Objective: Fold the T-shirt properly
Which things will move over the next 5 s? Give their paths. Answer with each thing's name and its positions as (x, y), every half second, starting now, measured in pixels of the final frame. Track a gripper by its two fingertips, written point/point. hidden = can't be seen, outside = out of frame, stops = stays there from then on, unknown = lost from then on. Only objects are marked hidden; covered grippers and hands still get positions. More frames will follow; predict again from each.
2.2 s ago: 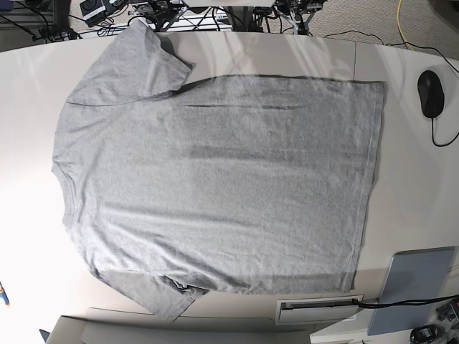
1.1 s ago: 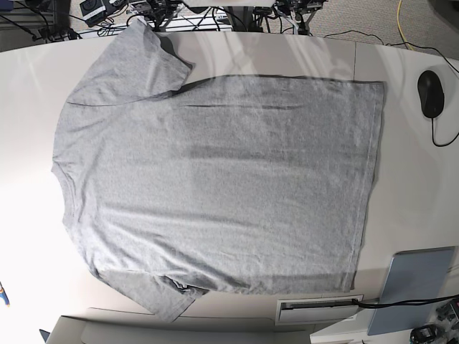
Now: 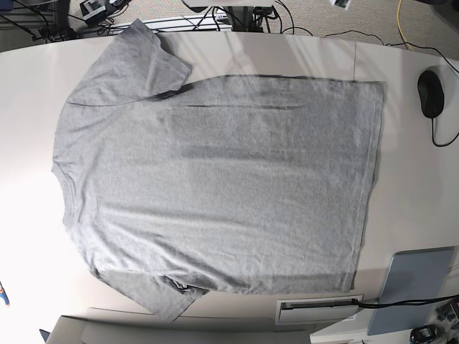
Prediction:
grey T-shirt: (211, 176) (211, 176) (211, 176) (211, 176) (211, 176) (211, 176) (211, 176) (211, 176) (207, 172) (205, 160) (205, 150)
robot's left gripper: outside (365, 59)/(357, 50) (365, 95)/(355, 79) (379, 104)/(369, 89) (375, 98)/(374, 96) (373, 98)/(372, 96) (373, 98)/(372, 97) (373, 99)/(372, 97) (368, 98)/(367, 97) (372, 72)/(371, 71) (379, 50)/(377, 48)
robot's right gripper: outside (65, 53)/(57, 61) (60, 74)/(44, 91) (62, 77)/(46, 95) (64, 75)/(51, 94) (84, 59)/(77, 78) (97, 60)/(92, 79) (105, 83)/(102, 96) (98, 85)/(97, 87) (86, 58)/(85, 60) (84, 48)/(84, 50)

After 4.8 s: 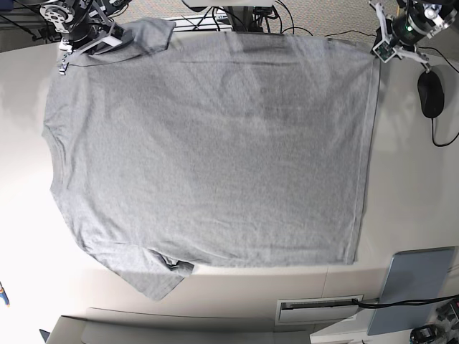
grey T-shirt: (205, 150) (205, 149) (205, 176) (205, 180) (205, 184) (205, 185) (205, 187) stops
robot's left gripper: (377, 58)/(376, 56) (380, 63)/(378, 61) (388, 98)/(386, 97) (389, 121)/(387, 119) (391, 126)/(389, 125) (393, 141)/(392, 139) (393, 145)/(391, 144) (393, 150)/(391, 148) (377, 158)/(375, 157) (381, 168)/(379, 167) (386, 169)/(372, 160)
robot's right gripper: (86, 49)/(85, 50) (74, 68)/(73, 69) (77, 115)/(76, 117) (86, 143)/(85, 145) (87, 157)/(87, 159) (90, 160)/(89, 162) (86, 164)/(85, 165) (86, 164)/(85, 165) (85, 164)/(85, 165) (88, 171)/(87, 172) (87, 168)/(77, 178)

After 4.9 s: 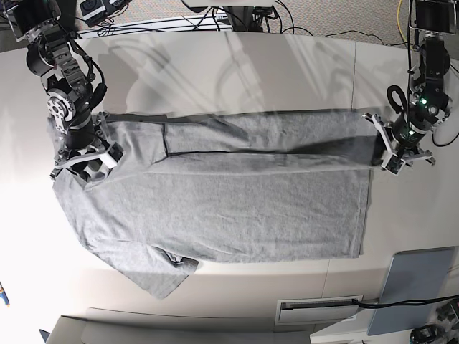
grey T-shirt: (205, 190) (205, 190) (205, 189) (205, 154) (208, 135) (213, 127) (217, 122) stops
robot's left gripper: (384, 170)/(376, 165) (362, 150)/(361, 150) (350, 131)/(349, 131) (357, 91)/(356, 91) (367, 48)/(366, 48) (400, 106)/(385, 101) (388, 171)/(371, 169) (388, 196)/(373, 197) (370, 193)/(355, 193) (360, 191)/(359, 191) (360, 190)/(358, 190)
robot's right gripper: (92, 166)/(83, 177) (66, 166)/(66, 166) (80, 128)/(80, 128) (83, 93)/(82, 93) (71, 63)/(71, 63) (63, 110)/(62, 111) (90, 153)/(73, 159) (100, 158)/(83, 163) (100, 158)/(83, 163) (99, 172)/(82, 176) (106, 212)/(92, 217)

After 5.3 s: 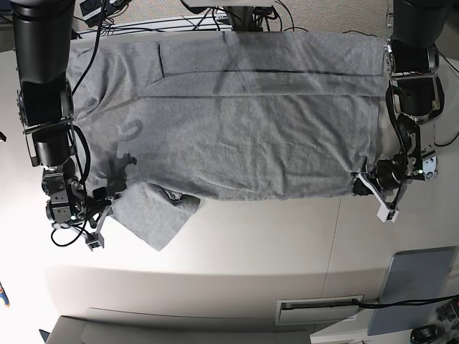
grey T-shirt: (217, 122) (215, 123) (212, 123) (214, 112) (214, 102) (212, 94) (211, 88) (209, 87) (209, 86) (209, 86) (215, 86)
robot's left gripper: (360, 189)/(358, 189) (360, 190)/(358, 190) (361, 201)/(360, 201) (375, 172)/(373, 172) (378, 137)/(377, 136) (375, 112)/(374, 112) (375, 110)/(374, 110) (372, 107)/(370, 106) (371, 98)/(369, 97) (386, 99)/(367, 95) (362, 98)/(350, 96)
robot's right gripper: (108, 200)/(94, 205) (106, 196)/(106, 196) (76, 204)/(75, 204) (68, 178)/(67, 179) (59, 139)/(59, 140) (64, 101)/(63, 101) (60, 82)/(59, 82) (62, 72)/(62, 73) (73, 71)/(61, 78) (80, 120)/(67, 126) (82, 133)/(71, 138)

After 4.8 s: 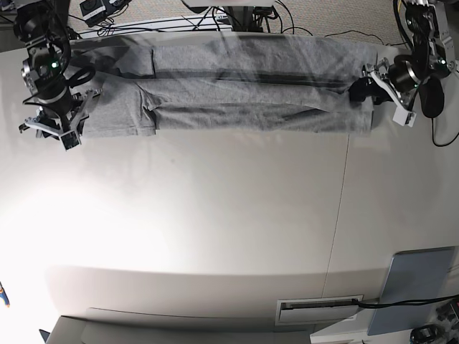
grey T-shirt: (209, 86) (225, 86) (231, 87) (221, 88) (212, 89) (204, 90) (204, 90) (204, 90) (204, 90) (204, 90) (190, 90)
robot's left gripper: (371, 102)/(355, 99) (357, 94)/(354, 94) (398, 114)/(394, 113) (355, 101)/(350, 100) (267, 104)/(262, 102) (250, 111)/(228, 99) (278, 126)/(259, 117) (285, 127)/(270, 121) (284, 127)/(269, 121) (282, 127)/(267, 120) (282, 123)/(267, 117)
robot's right gripper: (81, 128)/(69, 134) (70, 146)/(58, 149) (63, 133)/(53, 136) (65, 129)/(56, 131) (67, 128)/(58, 130) (65, 126)/(56, 129) (64, 126)/(55, 128) (82, 90)/(66, 96) (92, 80)/(79, 81) (132, 89)/(120, 90) (140, 88)/(137, 89)

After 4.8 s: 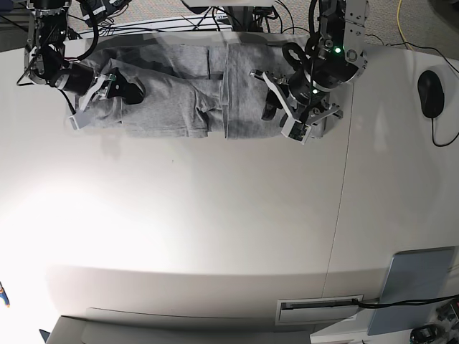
grey T-shirt: (205, 90) (166, 90) (182, 91) (204, 91) (214, 93) (216, 95) (216, 98) (217, 101) (227, 109) (241, 117) (252, 124)
robot's left gripper: (282, 127)/(267, 120) (289, 119)/(273, 112) (279, 110)/(266, 103) (281, 110)/(268, 103) (286, 110)/(273, 102) (298, 117)/(293, 115) (238, 67)/(238, 66) (251, 68)/(251, 68) (298, 151)/(297, 150) (311, 175)/(310, 175) (355, 49)/(354, 49)
robot's right gripper: (145, 89)/(134, 92) (91, 96)/(89, 96) (133, 114)/(130, 116) (210, 91)/(207, 93) (259, 82)/(246, 98) (187, 141)/(174, 149) (149, 169)/(149, 169) (164, 156)/(163, 156) (176, 109)/(175, 110) (170, 78)/(170, 78) (95, 1)/(94, 1)

